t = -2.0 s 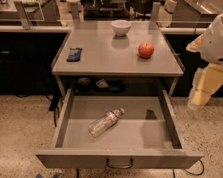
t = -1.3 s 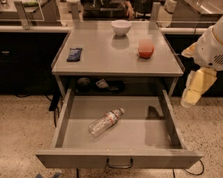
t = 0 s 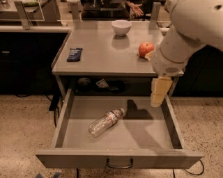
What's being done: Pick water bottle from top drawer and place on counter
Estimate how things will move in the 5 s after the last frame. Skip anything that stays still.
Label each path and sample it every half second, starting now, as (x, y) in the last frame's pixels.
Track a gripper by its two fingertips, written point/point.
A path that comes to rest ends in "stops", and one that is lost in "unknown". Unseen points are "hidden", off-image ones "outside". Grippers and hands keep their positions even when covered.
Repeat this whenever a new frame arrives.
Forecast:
robot gripper with yellow fingers: (155, 105)/(146, 57) (153, 113)/(146, 68) (152, 114)/(146, 70) (136, 119)/(131, 80) (127, 123)/(122, 87) (121, 128)/(116, 91) (116, 132)/(110, 97) (109, 136)/(103, 103) (106, 137)/(99, 108) (103, 131)/(99, 116) (102, 129)/(100, 116)

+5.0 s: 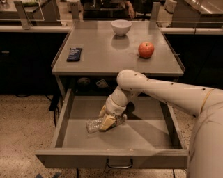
clear plastic water bottle: (106, 123) (104, 118) (104, 100) (108, 78) (114, 73) (116, 70) (112, 63) (109, 61) (106, 57) (107, 59) (107, 59)
robot gripper with yellow fingers: (102, 129)/(100, 116) (101, 123)/(98, 110) (100, 106)/(98, 92) (103, 86)/(101, 71) (109, 80)/(107, 65) (112, 78)/(109, 62) (109, 71)/(105, 56) (107, 67)/(102, 54) (104, 64)/(100, 51) (105, 66)/(101, 53) (107, 68)/(102, 51)

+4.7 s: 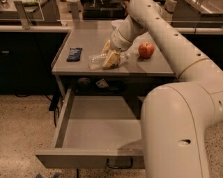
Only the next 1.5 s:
robot gripper with yellow fingers: (106, 67)/(102, 54) (108, 69)/(102, 49) (110, 72)/(102, 44) (111, 74)/(102, 41)

